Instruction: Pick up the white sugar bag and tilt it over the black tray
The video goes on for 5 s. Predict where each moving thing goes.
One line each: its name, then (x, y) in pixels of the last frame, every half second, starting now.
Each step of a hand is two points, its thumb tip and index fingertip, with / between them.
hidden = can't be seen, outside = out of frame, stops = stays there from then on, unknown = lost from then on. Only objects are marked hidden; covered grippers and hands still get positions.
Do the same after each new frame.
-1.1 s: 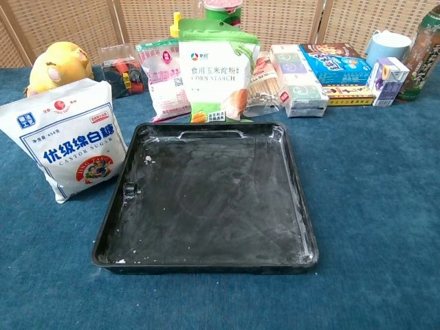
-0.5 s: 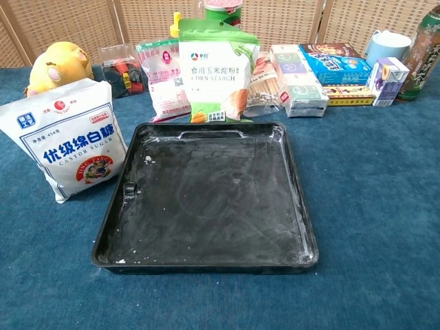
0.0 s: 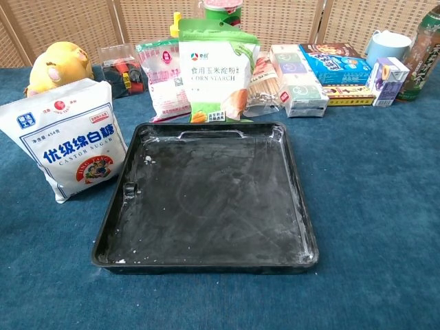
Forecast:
white castor sugar bag: (70, 139) (70, 139) (70, 139) (70, 139) (69, 140) (58, 125) (43, 97) (62, 81) (107, 94) (126, 105) (125, 97)
silver and black robot hand: outside (49, 196)/(27, 126) (82, 193)/(60, 129) (100, 186)/(77, 131) (100, 174)/(81, 143) (86, 161)/(70, 133) (62, 137)/(54, 107) (58, 113)/(73, 83) (84, 105)/(126, 76) (114, 98)/(157, 96) (114, 91)/(155, 91)

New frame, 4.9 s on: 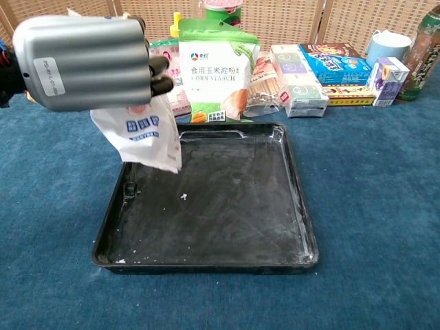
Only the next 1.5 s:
white castor sugar bag: (126, 99) (120, 87) (107, 96) (102, 119)
silver and black robot hand: (117, 93)/(158, 96) (103, 86)/(142, 75) (81, 114)/(99, 69) (78, 129)/(70, 93)

